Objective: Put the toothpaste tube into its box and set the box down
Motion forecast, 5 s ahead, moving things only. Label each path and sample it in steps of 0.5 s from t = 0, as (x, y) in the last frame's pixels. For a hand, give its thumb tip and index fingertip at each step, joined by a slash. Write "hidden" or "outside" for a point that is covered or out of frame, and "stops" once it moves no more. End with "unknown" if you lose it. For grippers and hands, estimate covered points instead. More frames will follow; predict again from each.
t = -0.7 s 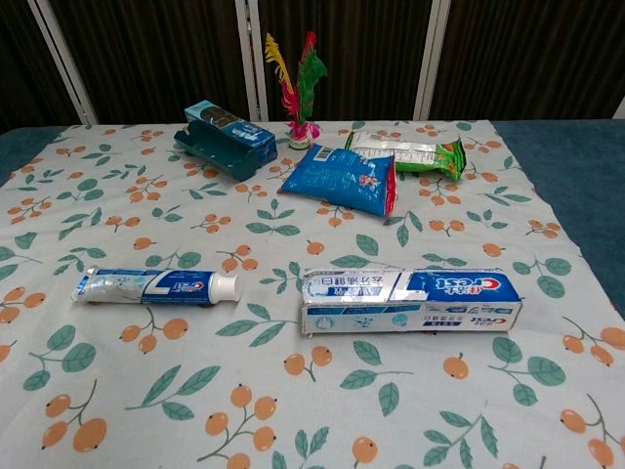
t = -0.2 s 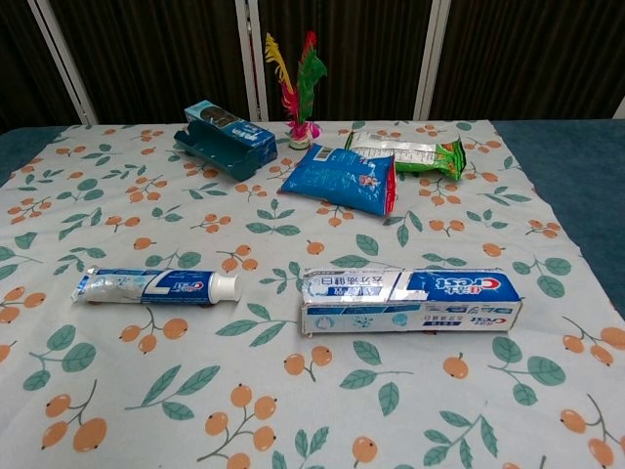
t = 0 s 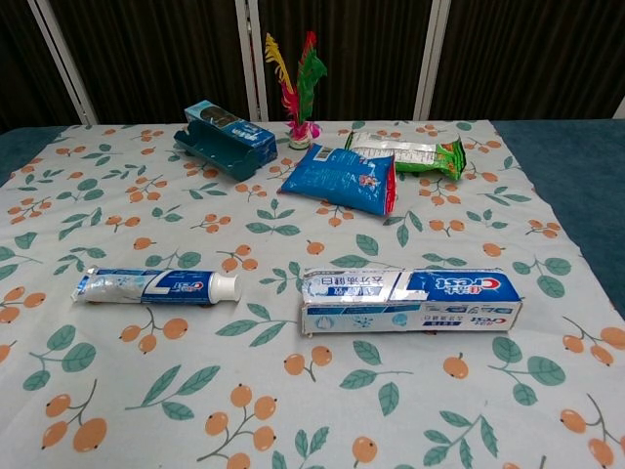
Crest toothpaste tube: (157, 286) (157, 286) (157, 286) (157, 286) (157, 286) (157, 286) (157, 286) (157, 286) (160, 277) (174, 231) (221, 64)
Crest toothpaste box: (411, 301) (411, 301) (411, 301) (411, 301) (409, 317) (458, 275) (509, 237) (537, 219) (547, 210) (550, 198) (527, 180)
left robot hand: outside outside outside outside outside outside (56, 287)/(101, 223) (88, 295)/(126, 239) (122, 290)/(144, 250) (142, 243)/(151, 213) (183, 73)/(193, 37)
right robot hand: outside (517, 266)/(478, 171) (426, 303)/(391, 210) (389, 328)/(357, 241) (375, 338)/(358, 274) (415, 287)/(402, 228) (468, 246)/(456, 185) (496, 226)/(486, 165) (507, 217)/(497, 155) (512, 203)/(504, 141) (486, 183)/(487, 120)

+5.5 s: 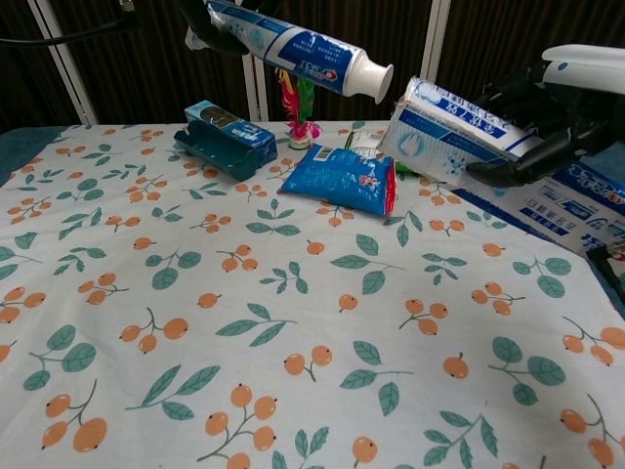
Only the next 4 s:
Crest toothpaste tube: (290, 50) (324, 68) (409, 21) hidden hidden hidden hidden hidden hidden
Crest toothpaste box: (510, 166) (519, 165) (535, 134) (569, 94) (607, 54) hidden (576, 221) (517, 316) (494, 332)
left robot hand: (244, 51)/(260, 16) (279, 67)/(299, 32) outside outside outside outside outside outside outside
right robot hand: (469, 170)/(476, 105) (478, 163)/(485, 99) (496, 122)/(520, 58) outside outside outside (550, 202)/(574, 139) (477, 303)/(467, 236) (483, 306)/(462, 208)

